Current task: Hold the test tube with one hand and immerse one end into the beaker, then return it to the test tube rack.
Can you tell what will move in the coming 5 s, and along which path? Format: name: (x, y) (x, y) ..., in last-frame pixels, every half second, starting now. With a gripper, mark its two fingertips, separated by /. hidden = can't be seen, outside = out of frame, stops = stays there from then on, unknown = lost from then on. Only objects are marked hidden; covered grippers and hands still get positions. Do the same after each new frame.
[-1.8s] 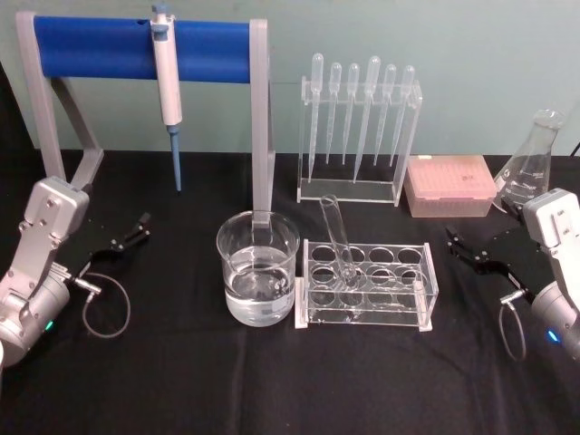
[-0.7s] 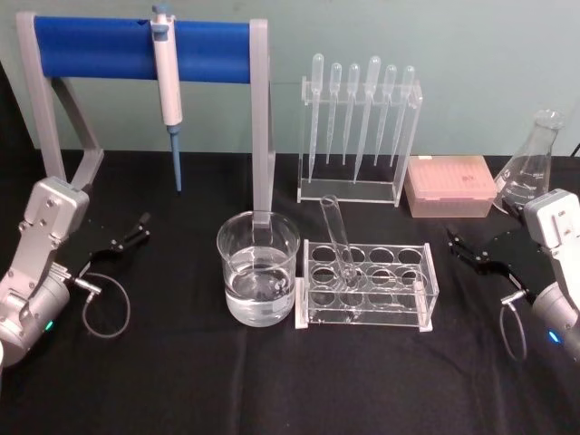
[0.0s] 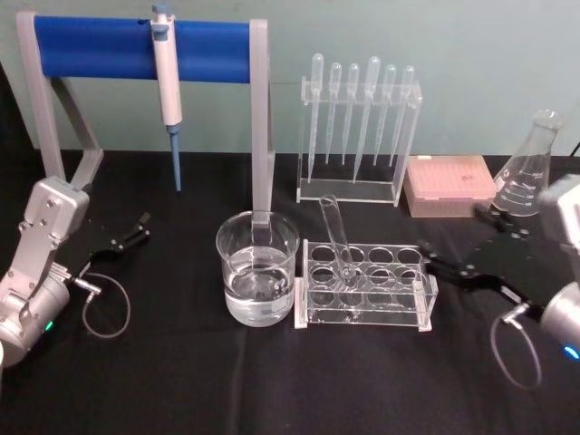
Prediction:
glass test tube: (342, 250) (342, 250) (342, 250) (342, 250) (350, 225) (358, 201) (363, 186) stops
robot's right gripper: (421, 251)/(470, 214) (343, 254)/(383, 211) (311, 250)/(350, 206) (314, 241)/(342, 209) (323, 229)/(333, 218) (334, 182)/(346, 172) (344, 161)/(356, 152) stops

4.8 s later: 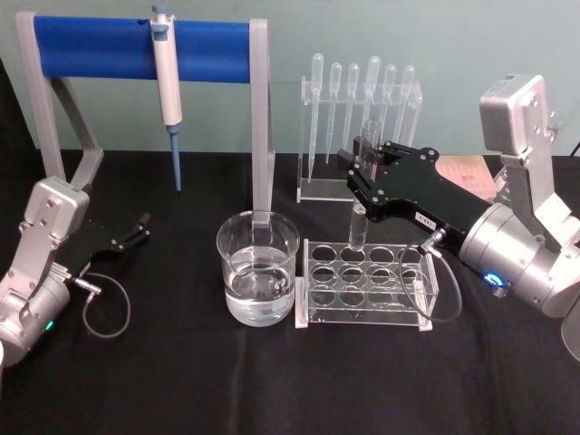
glass test tube: (364, 185) (364, 185) (364, 185) (364, 185) (364, 185) (364, 185) (356, 179) (315, 149) (275, 187) (257, 225) (256, 234)
robot's right gripper: (343, 162)/(355, 152) (343, 162)/(355, 152) (343, 162)/(355, 152) (343, 162)/(355, 152) (343, 162)/(355, 152) (343, 162)/(355, 152) (343, 161)/(355, 152) (296, 115)/(308, 106) (244, 154)/(255, 144) (235, 209)/(244, 199) (235, 214)/(245, 204)

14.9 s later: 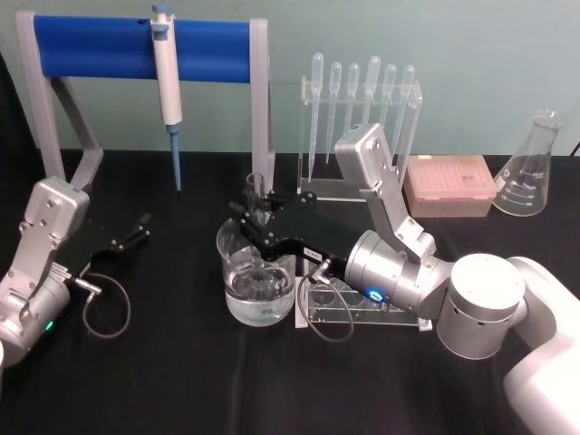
glass test tube: (256, 234) (256, 234) (256, 234) (256, 234) (263, 171) (319, 190) (362, 208) (355, 223) (347, 239) (342, 251) (342, 251)
robot's right gripper: (235, 213)/(245, 203) (235, 213)/(245, 203) (235, 213)/(245, 203) (235, 212)/(245, 202) (240, 144)/(252, 133) (316, 144)/(328, 133) (344, 186)/(355, 177) (333, 208)/(344, 199) (321, 234)/(332, 224) (325, 257)/(355, 225) (430, 264)/(483, 230)

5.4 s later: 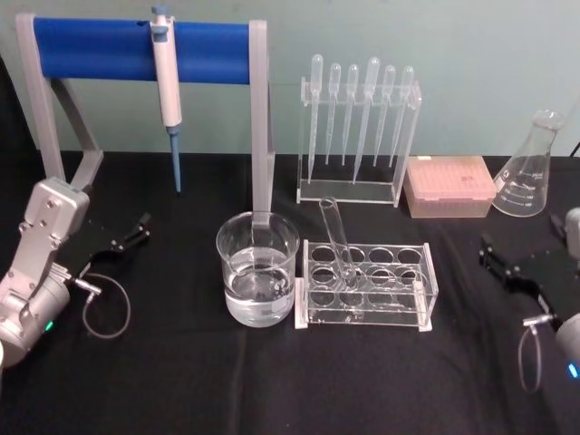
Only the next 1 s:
robot's right gripper: (485, 244)/(548, 226) (458, 262)/(518, 244) (459, 262)/(518, 245)

